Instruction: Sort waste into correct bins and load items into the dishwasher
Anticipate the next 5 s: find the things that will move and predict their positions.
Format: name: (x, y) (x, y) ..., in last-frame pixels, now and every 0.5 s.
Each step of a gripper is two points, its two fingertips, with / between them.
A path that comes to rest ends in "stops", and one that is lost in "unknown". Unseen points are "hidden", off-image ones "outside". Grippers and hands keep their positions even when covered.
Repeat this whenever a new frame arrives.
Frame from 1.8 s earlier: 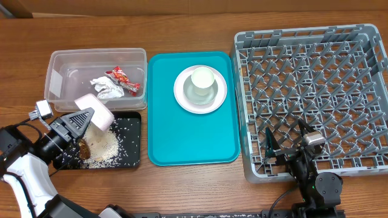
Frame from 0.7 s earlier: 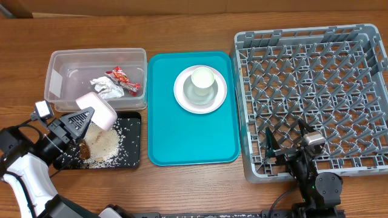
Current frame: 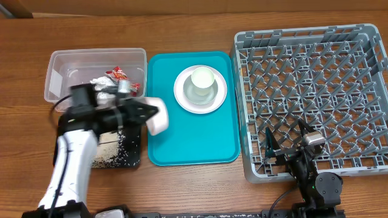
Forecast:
small pink bowl: (155, 115) (178, 124) (181, 128) hidden hidden hidden (185, 128) stops
white cup: (202, 81) (202, 81) (202, 81) (202, 81) (202, 81) (202, 81) (202, 81) (206, 83) (202, 71) (195, 79) (216, 93)
robot's left gripper: (162, 110)/(162, 110) (201, 130)/(201, 130) (198, 133)/(198, 133) (190, 126)/(206, 127) (182, 95)/(196, 93) (186, 87)/(197, 83) (194, 85)/(203, 82) (199, 85)/(199, 85) (191, 75)/(191, 75) (187, 81)/(187, 81) (208, 92)/(208, 92)
robot's right gripper: (267, 128)/(298, 120) (267, 128)/(298, 120) (267, 128)/(298, 120) (267, 128)/(298, 120) (267, 128)/(298, 120) (267, 128)/(298, 120) (267, 128)/(298, 120) (267, 128)/(298, 120) (267, 128)/(298, 120) (255, 137)/(278, 125) (249, 136)/(265, 116)

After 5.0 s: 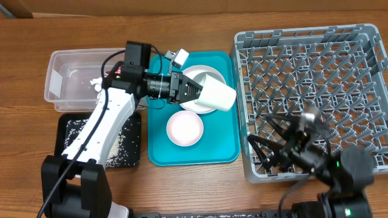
white cup: (216, 93) (218, 99) (233, 110) (236, 109) (238, 109) (243, 109) (264, 106) (276, 116) (275, 125) (274, 134) (273, 140)
robot's left gripper: (208, 92)/(208, 92) (213, 98)/(213, 98) (227, 107)/(227, 107) (232, 109)/(232, 109) (231, 106)/(233, 106) (194, 85)/(215, 82) (187, 83)/(209, 79) stops
robot's right gripper: (249, 136)/(265, 116) (239, 134)/(244, 112) (237, 125)/(241, 105) (238, 120)/(242, 109) (238, 118)/(242, 110) (243, 111)/(252, 109) (259, 111)/(274, 115) (273, 132)/(292, 138) (272, 138)/(291, 144) (267, 140)/(288, 147) (265, 138)/(288, 145)

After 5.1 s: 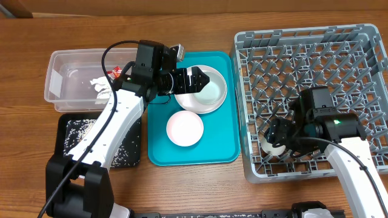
robot's left gripper: (186, 82)/(209, 79) (186, 82)/(209, 79) (186, 83)/(209, 79) (186, 82)/(209, 79) (186, 82)/(209, 79) (186, 82)/(209, 79) (186, 82)/(209, 79) (186, 82)/(209, 79) (186, 82)/(209, 79) (186, 82)/(209, 79) (184, 75)/(206, 71)
robot's right gripper: (265, 135)/(287, 142) (273, 128)/(287, 132) (280, 127)/(280, 127) (276, 130)/(276, 130) (284, 114)/(284, 114) (278, 135)/(278, 135) (283, 118)/(283, 118) (280, 134)/(280, 135) (277, 130)/(280, 131) (259, 111)/(276, 121) (252, 110)/(267, 116)

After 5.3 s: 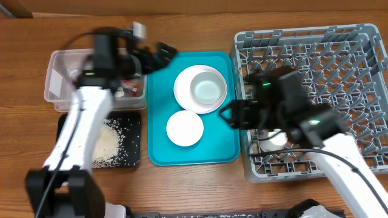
small pink bowl: (185, 128) (185, 128) (185, 128) (185, 128) (185, 128) (185, 128) (185, 128) (185, 128) (185, 128) (185, 128) (177, 120)
robot's left gripper: (153, 58)/(172, 49) (117, 61)/(130, 46) (91, 65)/(110, 46) (87, 66)/(107, 46) stops
robot's right gripper: (216, 115)/(232, 113) (164, 138)/(180, 129) (157, 133)/(179, 121) (155, 125)/(168, 117) (158, 132)/(170, 124) (160, 133)/(171, 126) (166, 137)/(172, 133) (167, 140)/(171, 137) (169, 141)/(172, 139) (170, 138)/(171, 138) (160, 132)/(160, 132)

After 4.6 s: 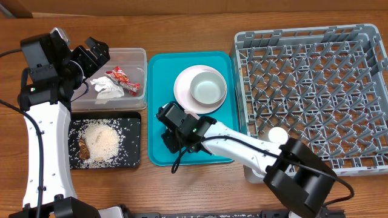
small pink bowl: (185, 128) (175, 118) (233, 58) (265, 40) (258, 48) (256, 55) (253, 59) (253, 58) (253, 57) (253, 60) (261, 59)
robot's right gripper: (170, 138)/(171, 137) (164, 123)/(164, 123) (247, 44)/(247, 44) (268, 37)/(268, 37) (261, 43)/(261, 44) (258, 49)/(258, 49) (254, 52)/(254, 52) (255, 52)/(255, 52) (255, 49)/(255, 49) (255, 52)/(255, 52) (264, 50)/(265, 52)

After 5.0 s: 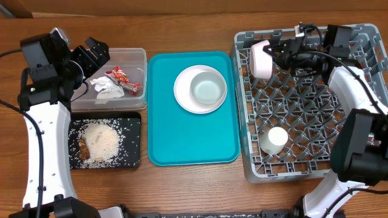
small pink bowl: (261, 59) (273, 63) (272, 68) (279, 70) stops
robot's right gripper: (264, 50)/(265, 52) (271, 48)/(274, 58) (293, 47)/(295, 57) (304, 44)/(303, 55) (269, 48)/(267, 58) (199, 76)/(208, 81) (180, 95)/(197, 91) (186, 97)/(202, 91) (192, 102)/(200, 99) (198, 96)/(198, 96) (198, 97)/(198, 97)

